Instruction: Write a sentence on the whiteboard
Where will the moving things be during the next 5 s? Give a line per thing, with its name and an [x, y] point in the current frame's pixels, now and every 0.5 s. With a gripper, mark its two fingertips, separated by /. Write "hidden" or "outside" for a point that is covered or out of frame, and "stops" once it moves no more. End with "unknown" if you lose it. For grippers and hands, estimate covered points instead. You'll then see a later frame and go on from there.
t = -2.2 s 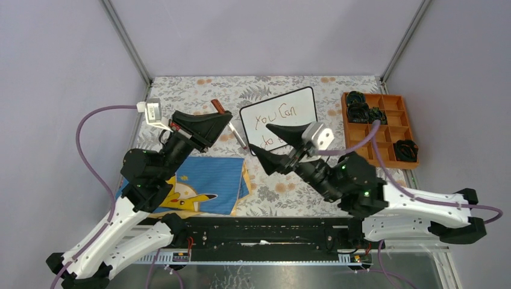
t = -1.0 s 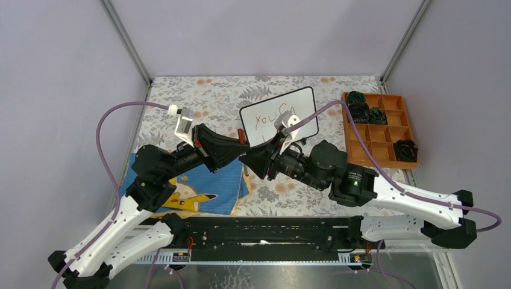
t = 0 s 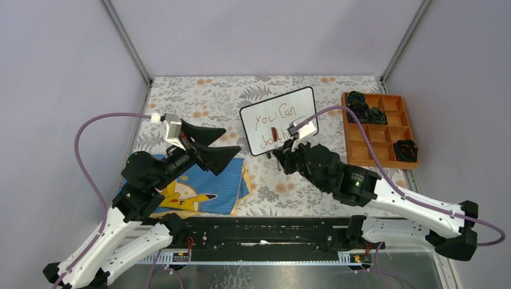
marker with red cap: [276, 148] [314, 164] [315, 168] [316, 171] stops
robot's left gripper: [228, 131]/[242, 147] [226, 126]/[246, 137] [222, 133]/[242, 144] [223, 134]/[244, 146] [224, 135]/[245, 147] stops
robot's right gripper: [276, 150]/[276, 150] [314, 163]/[314, 163] [318, 168]/[318, 168] [316, 171]/[316, 171] stops

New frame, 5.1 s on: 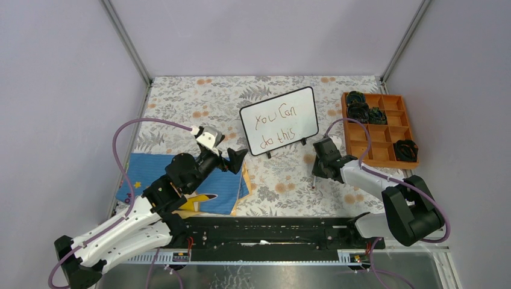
robot's left gripper: [228, 138]/[248, 150] [227, 138]/[248, 150] [228, 138]/[249, 150] [228, 138]/[249, 151] [228, 139]/[249, 150] [228, 139]/[250, 150] [229, 139]/[251, 142] [218, 125]/[241, 118] [209, 116]/[235, 116] [171, 103]/[198, 93] [160, 108]/[186, 98]
robot's right gripper: [315, 172]/[317, 172] [315, 171]/[317, 172] [311, 171]/[323, 174] [311, 151]/[327, 155] [310, 135]/[326, 136] [305, 146]/[321, 149] [310, 138]/[330, 145] [308, 110]/[330, 119] [301, 83]/[331, 86] [337, 97]/[368, 100] [334, 104]/[362, 106]

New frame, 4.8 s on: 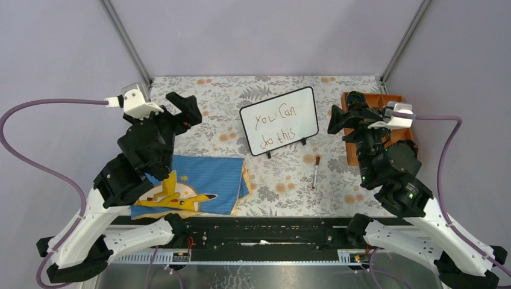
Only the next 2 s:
robot's left gripper: [167, 107]/[194, 97] [142, 91]/[165, 82] [188, 75]/[217, 72] [196, 80]/[224, 77] [203, 82]/[229, 80]
robot's right gripper: [334, 105]/[363, 108] [348, 86]/[374, 88] [344, 70]/[373, 73] [335, 85]/[365, 89] [324, 95]/[352, 97]

